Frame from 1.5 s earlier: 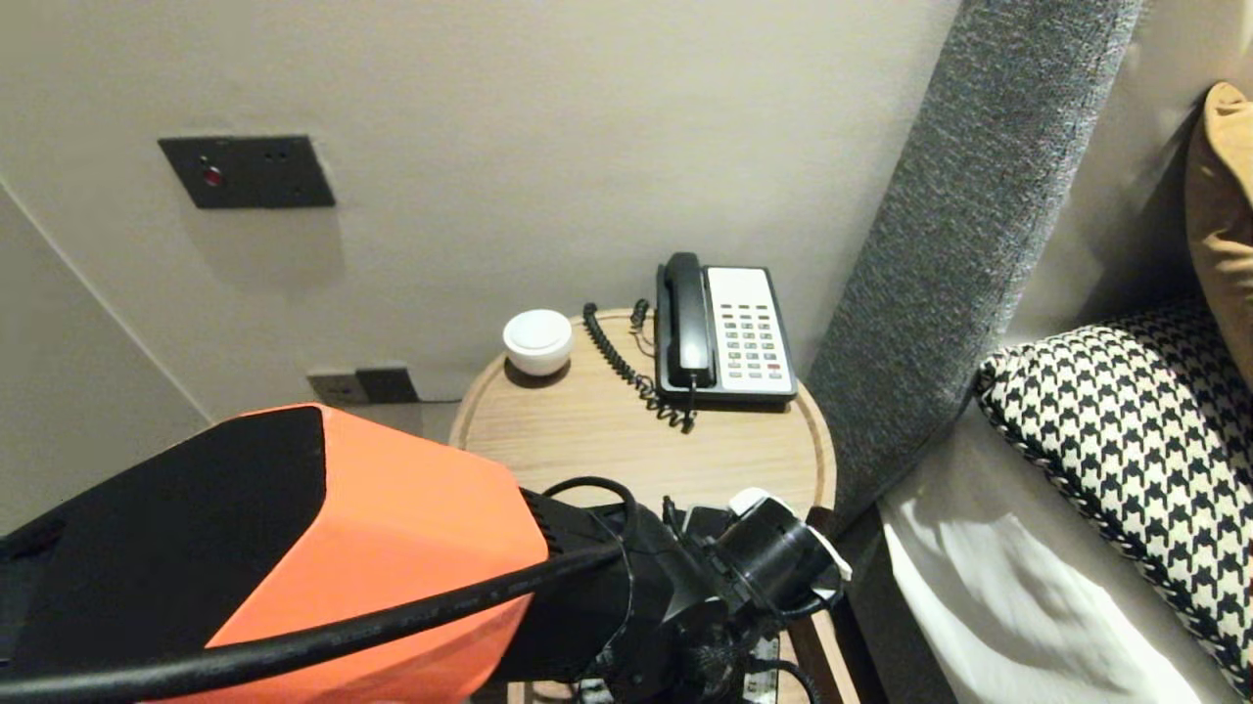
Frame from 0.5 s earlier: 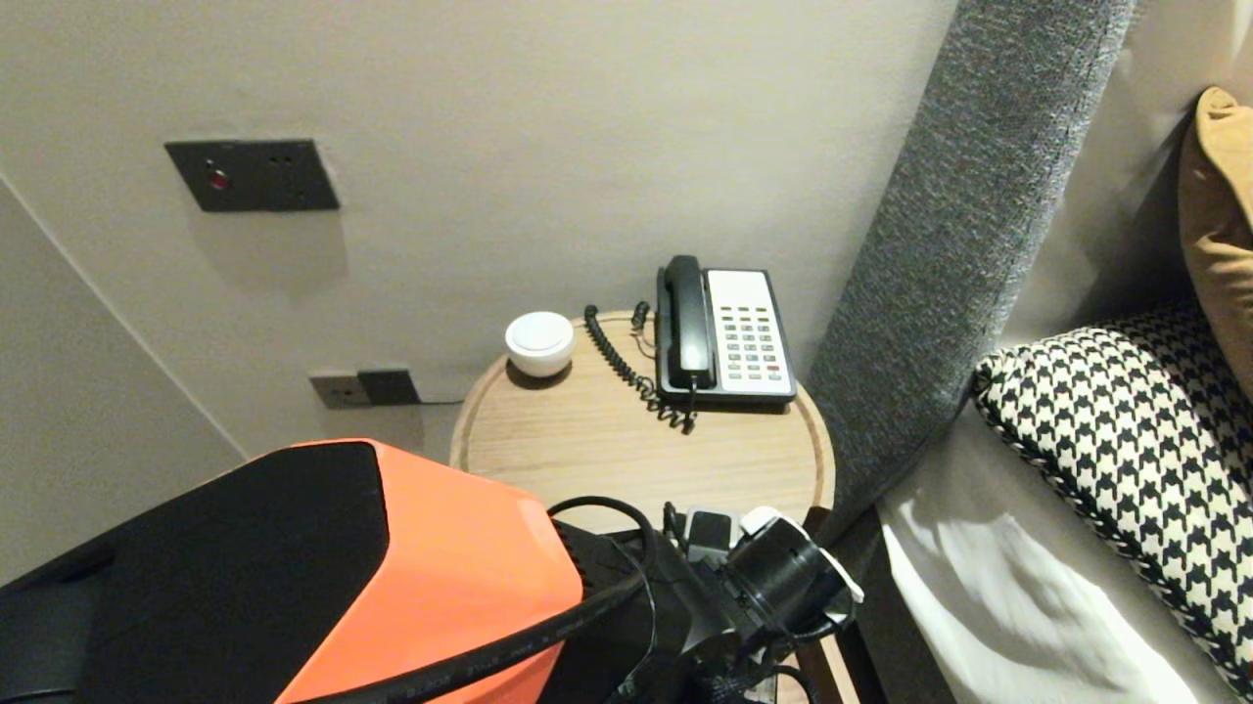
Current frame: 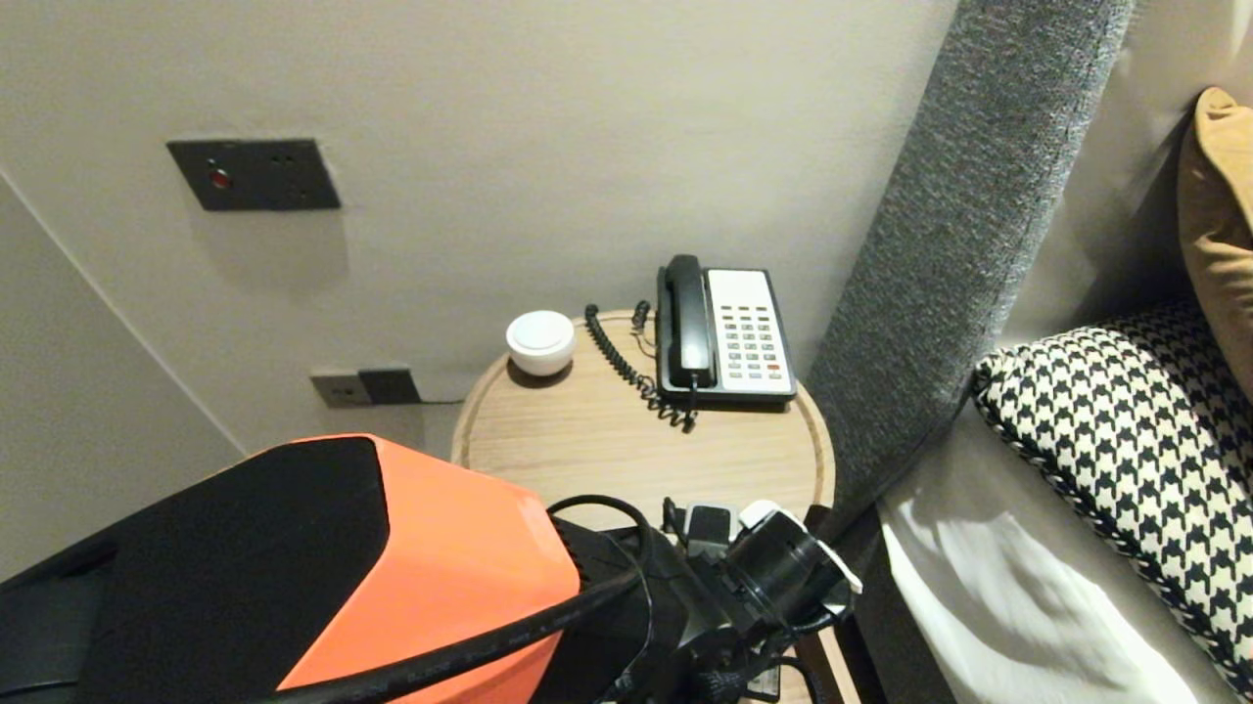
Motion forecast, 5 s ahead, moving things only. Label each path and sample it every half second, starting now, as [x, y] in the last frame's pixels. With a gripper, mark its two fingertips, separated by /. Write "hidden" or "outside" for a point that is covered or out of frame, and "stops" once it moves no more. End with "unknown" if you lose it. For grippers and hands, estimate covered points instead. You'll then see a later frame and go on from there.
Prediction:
robot's left gripper: [682, 632]/[731, 642] [675, 614]/[724, 624] [661, 618]/[711, 627] [659, 622]/[710, 632] [668, 608]/[718, 616] [667, 613]/[716, 621] [658, 625]/[707, 634] [663, 626]/[711, 636] [670, 629]/[718, 642] [680, 643]/[729, 657] [679, 641]/[726, 661]

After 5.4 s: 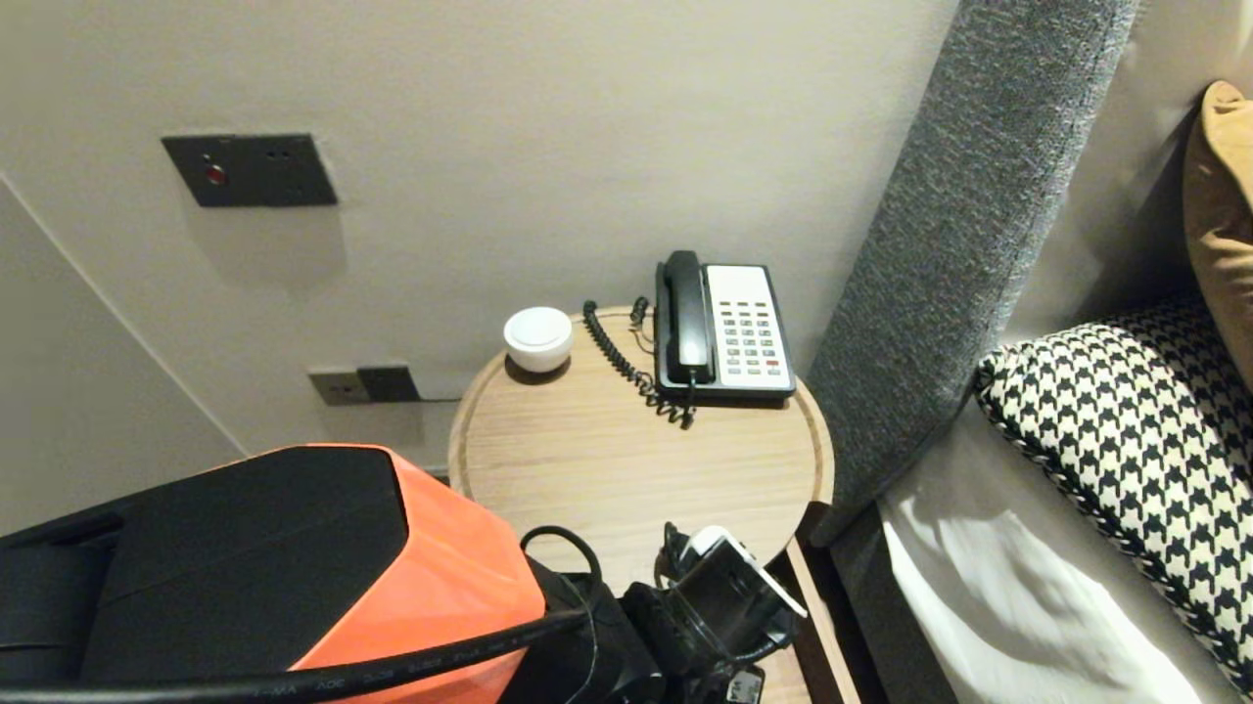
robot's left gripper: [677, 639]/[727, 661] [660, 632]/[741, 667] [647, 611]/[743, 650] [640, 600]/[741, 639] [614, 592]/[718, 630] [578, 557]/[688, 586] [528, 534]/[640, 553] [473, 524]/[549, 528] [433, 533]/[436, 533] [364, 650]/[366, 650] outside

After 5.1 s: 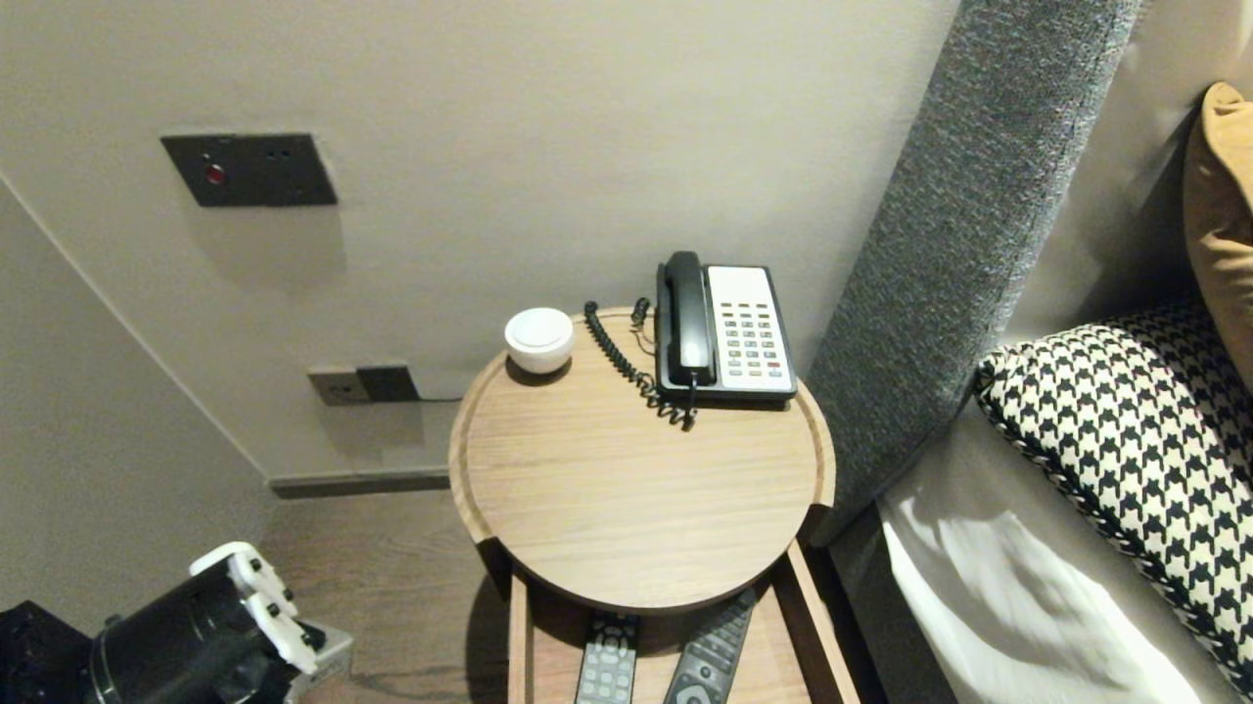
wooden drawer with curved front: [681, 681] [681, 681] [681, 681] [681, 681] [680, 677] [674, 652] [664, 618] [655, 586] [650, 571] stops
grey remote with light buttons: [605, 682] [605, 682] [605, 682] [605, 682] [604, 677] [599, 643] hidden hidden hidden hidden hidden
black remote with round pad: [701, 679] [701, 679] [701, 679] [701, 679] [698, 675] [680, 641] [668, 596] hidden hidden hidden hidden
robot's left gripper: outside outside outside outside outside outside [528, 696]/[531, 696] [543, 634]/[545, 634] [545, 603]/[547, 603] [524, 581]/[526, 581] [311, 476]/[314, 476]

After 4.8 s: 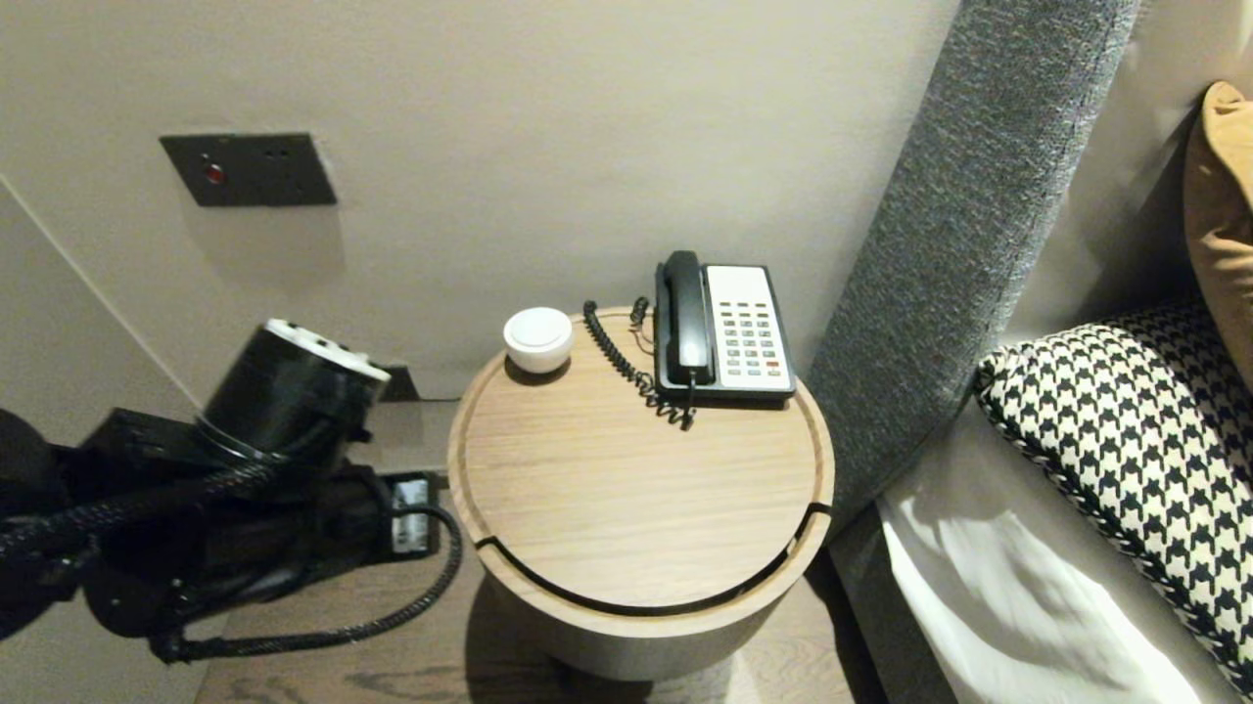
robot's left gripper: [420, 513]/[423, 513] [141, 473]/[144, 472] outside outside outside outside outside stops

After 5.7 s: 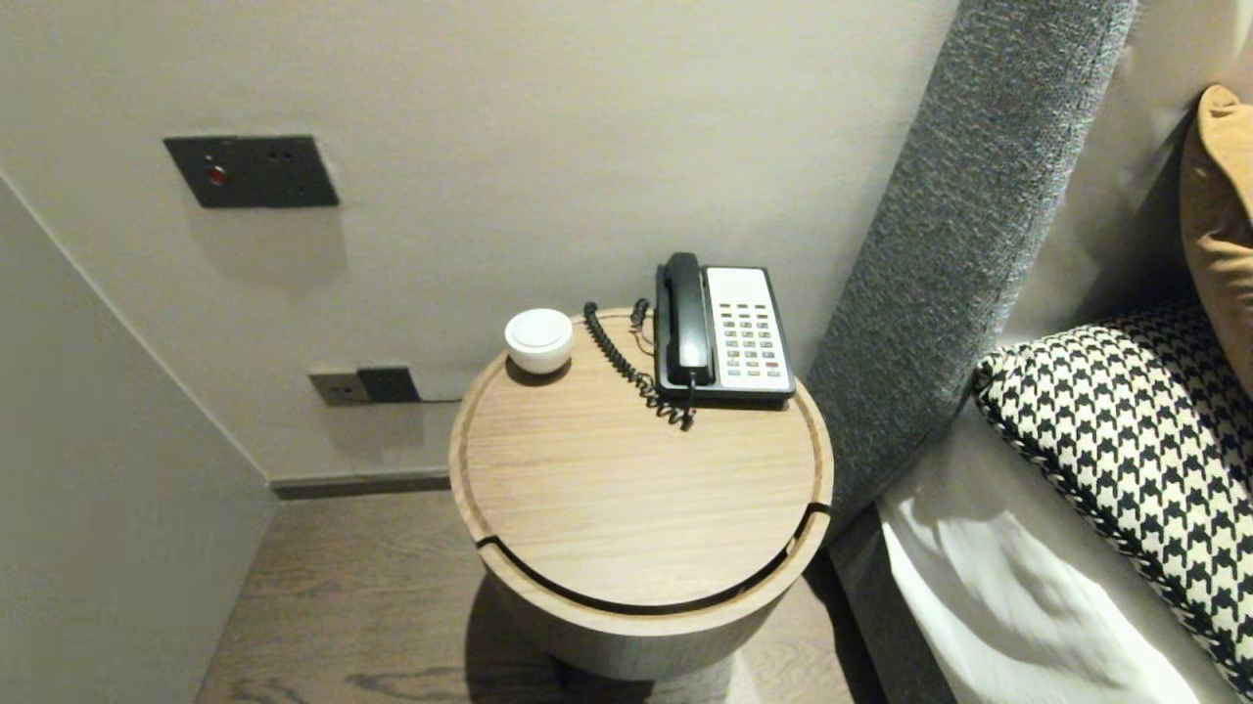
wooden drawer with curved front: [650, 571] [650, 571] [650, 571] [650, 571] [650, 571] [650, 571] [650, 571] [650, 571] [652, 573] [655, 595] [656, 600]
robot's right gripper: outside [1217, 374]/[1221, 376] [1045, 464]/[1050, 464] [883, 482]/[887, 482] [795, 508]/[799, 508] [775, 545]/[778, 545] [779, 574]/[782, 574] [772, 569]/[776, 569] [778, 582]/[782, 582] [793, 614]/[796, 613] [784, 578]/[788, 577]

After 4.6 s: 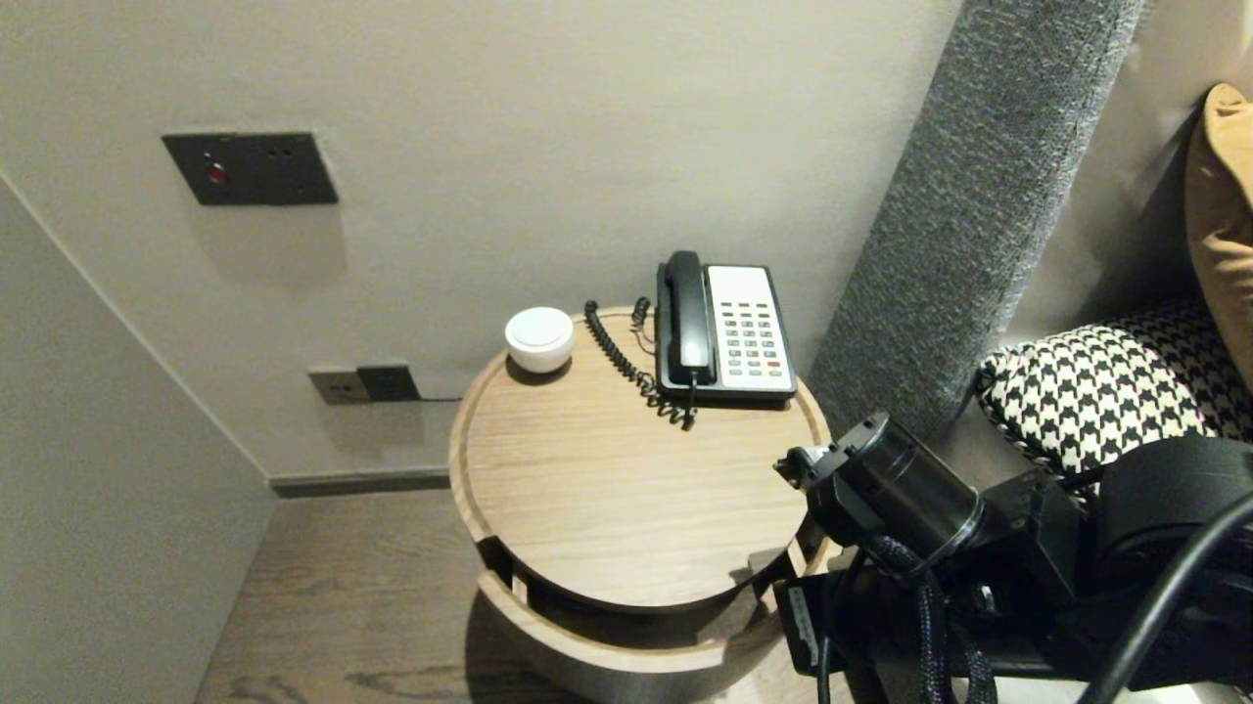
wooden drawer with curved front: [656, 600] [656, 600] [656, 600] [669, 644] [675, 661] [682, 681] [685, 694] stops
grey remote with light buttons: hidden hidden hidden [595, 634] [599, 649] [605, 682] [611, 696] stops
black remote with round pad: hidden hidden hidden [677, 638] [685, 653] [702, 679] [711, 690] stops
robot's right gripper: [793, 611]/[797, 610] [781, 577]/[785, 576] [782, 602]/[785, 601] [807, 658]/[810, 656] outside outside outside outside [802, 670]/[805, 669] [738, 644]/[779, 646] [738, 694]/[829, 692]

